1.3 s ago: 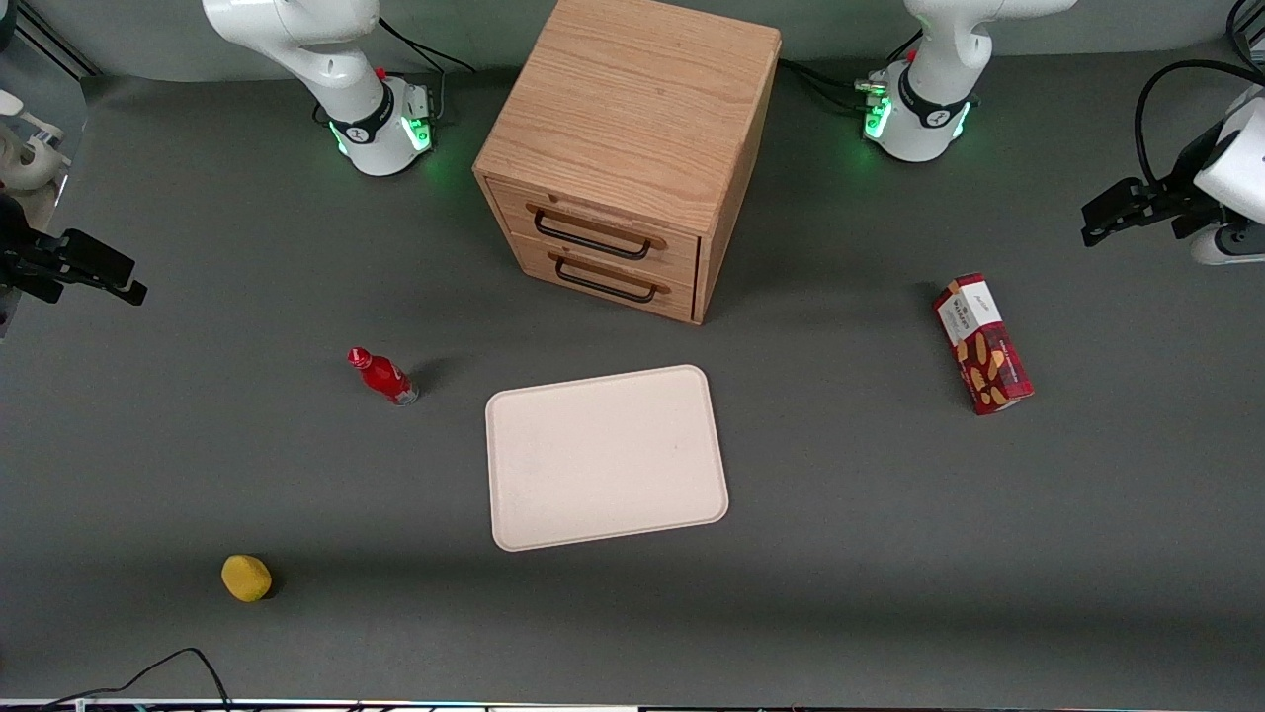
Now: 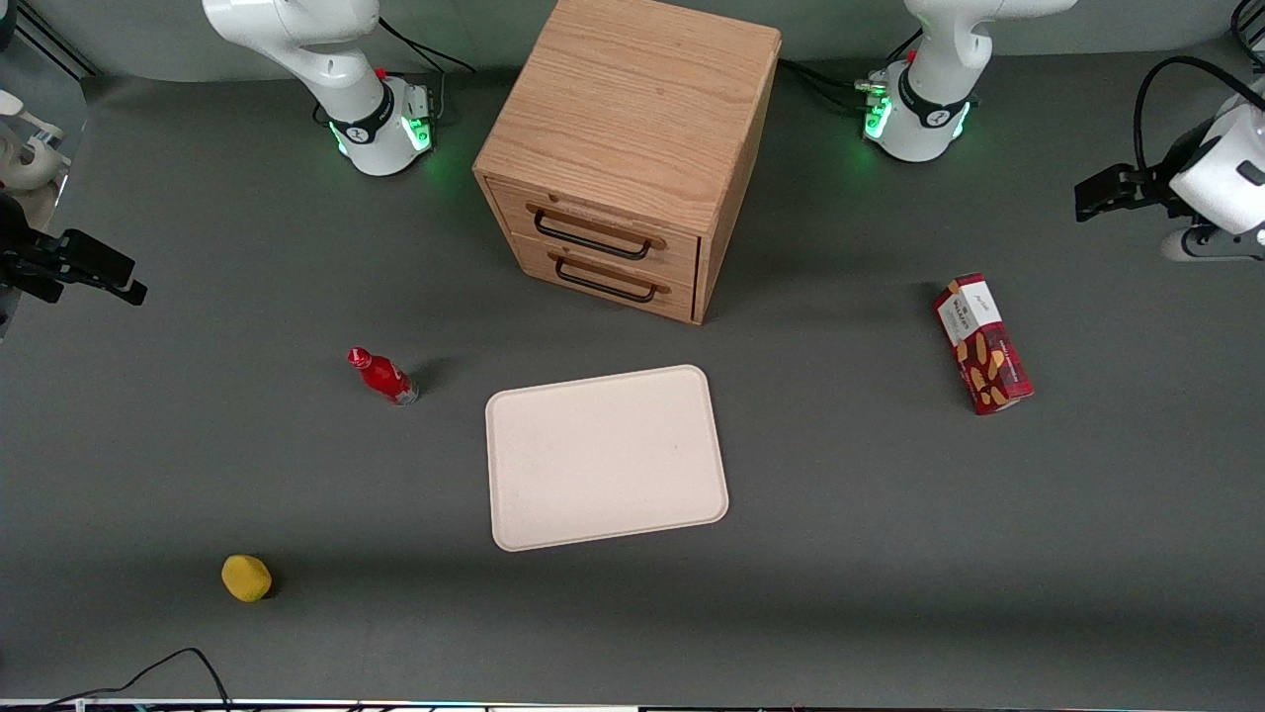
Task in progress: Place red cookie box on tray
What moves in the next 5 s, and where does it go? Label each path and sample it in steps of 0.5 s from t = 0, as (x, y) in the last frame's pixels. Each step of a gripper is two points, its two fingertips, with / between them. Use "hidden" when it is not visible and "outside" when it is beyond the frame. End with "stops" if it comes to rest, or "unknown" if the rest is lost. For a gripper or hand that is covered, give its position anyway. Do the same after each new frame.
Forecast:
red cookie box: (982, 344) (982, 344) (982, 344) (982, 344) (982, 344) (982, 339) (990, 296) (940, 279) (812, 331) (709, 381) (678, 416)
gripper: (1080, 213)/(1165, 210) (1031, 259)/(1104, 255) (993, 305)/(1055, 300) (981, 336)/(1033, 328) (971, 350)/(1015, 342) (981, 349)/(996, 346) (982, 311)/(998, 309) (984, 246)/(1002, 243) (841, 312)/(857, 305) (697, 394)/(712, 384) (677, 429)/(691, 421)

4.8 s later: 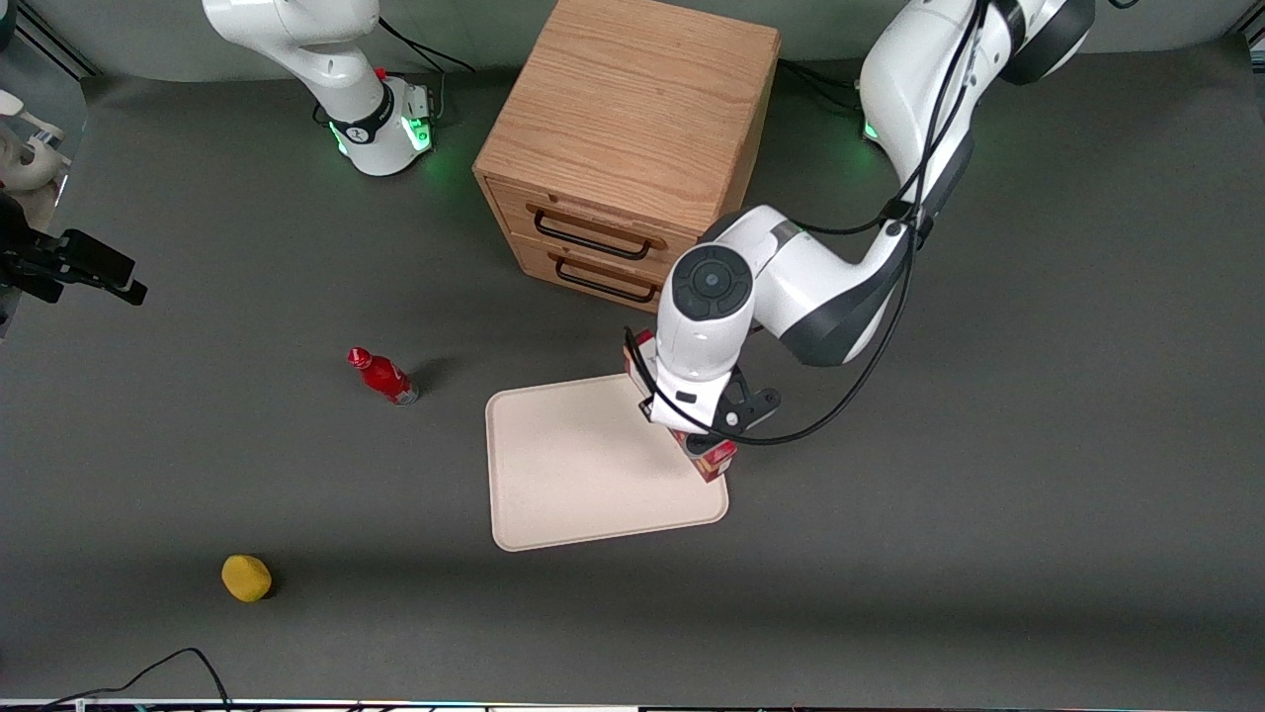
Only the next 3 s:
red cookie box: (678, 405) (678, 428) stops
gripper: (676, 415)/(691, 406) (674, 438)/(689, 431) (669, 443)/(683, 436) (666, 455)/(714, 433) (720, 412)/(782, 396) (893, 338)/(964, 339) (1053, 283)/(1131, 286)

